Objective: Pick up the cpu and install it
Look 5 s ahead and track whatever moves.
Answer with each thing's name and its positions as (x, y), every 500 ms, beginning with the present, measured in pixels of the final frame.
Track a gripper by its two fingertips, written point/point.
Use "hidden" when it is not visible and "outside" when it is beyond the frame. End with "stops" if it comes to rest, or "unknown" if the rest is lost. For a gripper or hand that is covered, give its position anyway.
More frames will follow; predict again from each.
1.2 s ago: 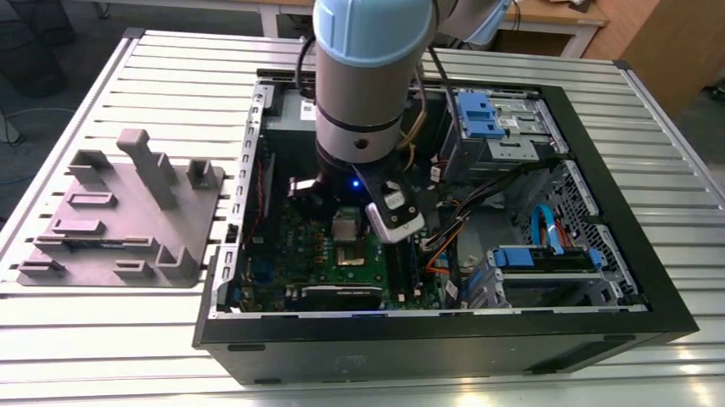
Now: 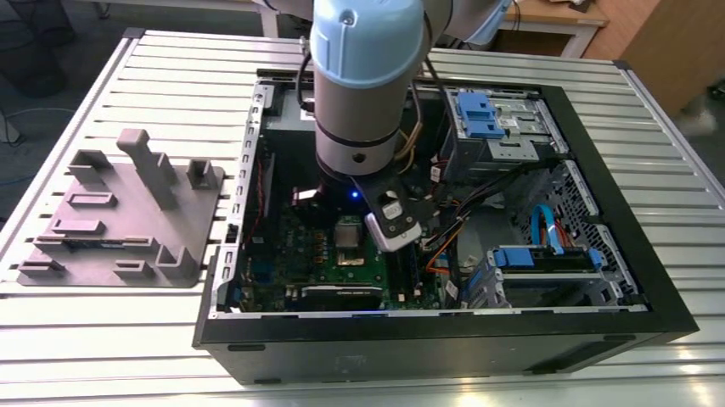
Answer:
silver square CPU: (347, 235) (347, 236) (347, 238) (348, 239) (349, 241) (351, 244) (351, 246) stops
gripper: (366, 248)/(338, 249) (366, 249)/(339, 251) (366, 249)/(339, 251) (366, 250)/(339, 252) (366, 253)/(339, 254) (369, 256)/(342, 257) (370, 260)/(343, 261) stops

